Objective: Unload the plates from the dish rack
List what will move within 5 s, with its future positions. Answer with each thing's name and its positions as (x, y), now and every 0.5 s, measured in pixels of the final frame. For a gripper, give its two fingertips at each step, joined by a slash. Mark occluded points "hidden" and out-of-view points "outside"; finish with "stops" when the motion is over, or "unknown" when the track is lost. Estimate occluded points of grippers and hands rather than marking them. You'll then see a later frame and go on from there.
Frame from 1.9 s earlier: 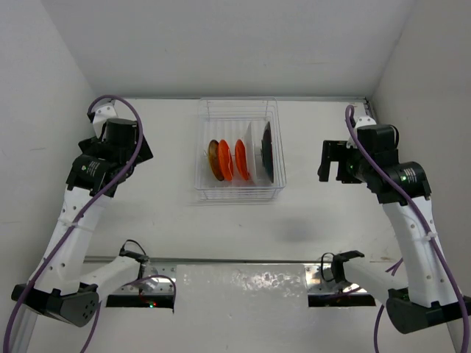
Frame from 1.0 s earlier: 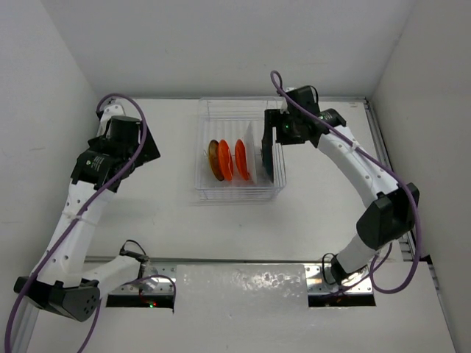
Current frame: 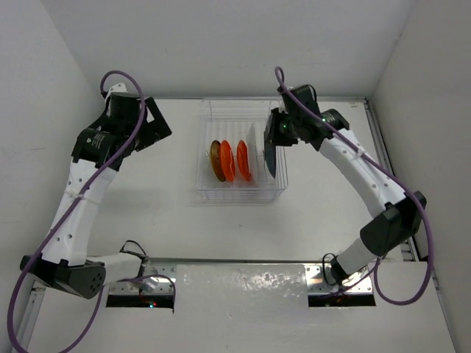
dark teal plate: (270, 146) (261, 134) (248, 125) (237, 122) (168, 107) (157, 137) (159, 145) stops
red plate with teal flower: (252, 154) (252, 154) hidden hidden (252, 154) (252, 154) (252, 154) (254, 154) (255, 153) (276, 124) (243, 137)
robot's left gripper: (137, 143)/(167, 128) (171, 118)/(193, 98) (217, 119)/(228, 95) (216, 124)/(217, 122) (149, 111)/(150, 108) (145, 150)/(146, 148) (144, 159)/(149, 147) (140, 156)/(151, 136) (121, 142)/(137, 120) (145, 115)/(160, 95) (206, 116)/(220, 97)
robot's right gripper: (268, 142)/(269, 142) (278, 120)/(279, 119) (247, 147)/(248, 146) (234, 141)/(234, 138) (233, 139)/(253, 110) (243, 125)/(272, 115) (241, 144)/(261, 139) (252, 142)/(258, 141) (251, 141)/(252, 141) (269, 119)/(270, 118) (238, 161)/(238, 159)

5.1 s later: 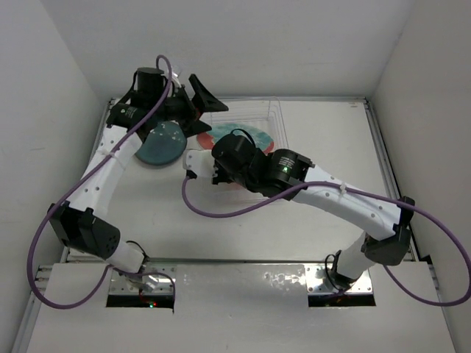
red plate with teal flower: (235, 140) (234, 134) (232, 128) (208, 124) (157, 123) (153, 132) (154, 141) (158, 145) (162, 143) stops
robot's left gripper: (210, 126)/(225, 107) (193, 121)/(213, 103) (201, 127)/(212, 118) (180, 123)/(181, 122) (126, 126)/(127, 124) (134, 136)/(134, 134) (135, 145)/(137, 141) (138, 161)/(148, 145) (144, 162)/(156, 144) (139, 163)/(153, 144) (126, 165)/(144, 144)
robot's right gripper: (230, 156)/(230, 154) (229, 156)/(229, 155) (223, 144)/(223, 142) (214, 146)/(225, 117) (264, 129)/(297, 105) (272, 146)/(302, 121) (274, 151)/(303, 125) (275, 148)/(305, 123) (275, 151)/(304, 125) (267, 152)/(296, 132) (243, 151)/(259, 148)

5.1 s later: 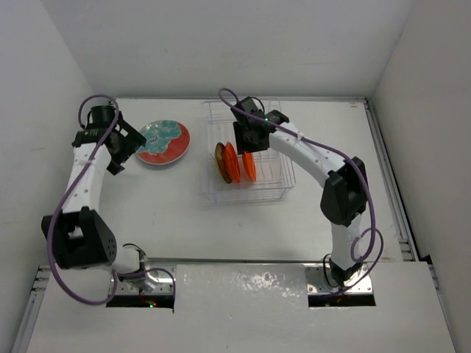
small orange plate: (249, 161) (250, 153) hidden hidden hidden (172, 172) (174, 197) (176, 213) stops
small orange plate: (233, 163) (234, 163) (234, 163) (234, 163) (234, 163) (234, 163) (234, 163) (234, 163) (237, 153) (240, 143) hidden
robot's left gripper: (123, 167)/(142, 146) (124, 163)/(145, 143) (156, 127)/(168, 105) (173, 132)/(183, 107) (178, 134)/(179, 132) (152, 176)/(153, 174) (153, 214)/(156, 209) (148, 226)/(162, 204) (127, 150)/(146, 127) (154, 132)/(170, 110) (173, 150)/(184, 127)
robot's right gripper: (243, 152)/(254, 150) (243, 151)/(245, 151) (249, 107)/(250, 107) (214, 153)/(214, 152) (191, 153)/(192, 148) (227, 120)/(250, 113) (231, 149)/(245, 147) (227, 155)/(238, 154) (229, 157)/(229, 157) (231, 126)/(232, 126) (205, 160)/(205, 159)

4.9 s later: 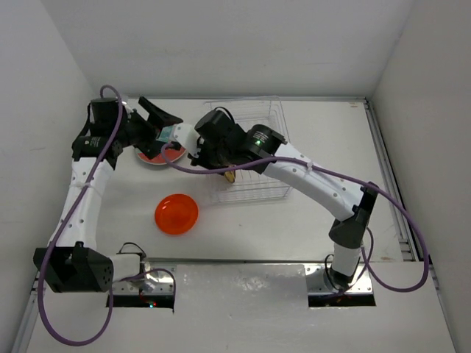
small orange plate: hidden hidden (180, 162) (173, 207) (175, 215) stops
yellow patterned plate: (227, 163) (227, 163) (227, 163) (227, 163) (227, 163) (227, 163) (226, 157) (218, 143) (210, 140) hidden (173, 170)
robot's left gripper: (171, 144)/(182, 121) (181, 147)/(182, 145) (155, 161)/(156, 159) (150, 213)/(152, 211) (146, 230)/(162, 207) (125, 175)/(146, 152) (129, 178)/(152, 158) (128, 141)/(150, 119) (170, 148)/(184, 126) (183, 162)/(193, 145) (164, 172)/(165, 169)
robot's right gripper: (209, 162)/(209, 161) (193, 164)/(193, 163) (205, 156)/(227, 135) (226, 145)/(252, 135) (216, 147)/(241, 140) (216, 161)/(233, 160) (221, 156)/(221, 156) (211, 126)/(212, 126) (226, 166)/(226, 165) (198, 166)/(198, 165) (205, 189)/(212, 158)

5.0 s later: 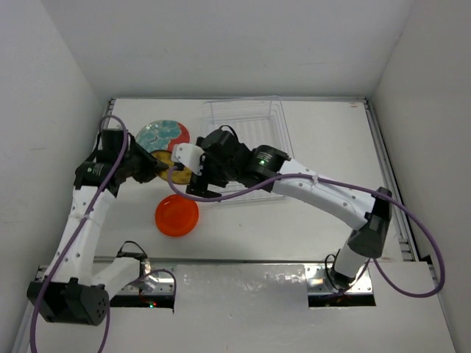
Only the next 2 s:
yellow patterned plate: (173, 167) (174, 213) stops
robot's left gripper: (165, 169)/(167, 166) (162, 213)/(165, 210) (150, 222)/(170, 202) (122, 186)/(147, 168) (87, 177)/(117, 157)
robot's right gripper: (203, 188)/(209, 157) (225, 174)/(242, 145) (256, 169)/(281, 150) (298, 166)/(330, 161) (368, 175)/(410, 179)

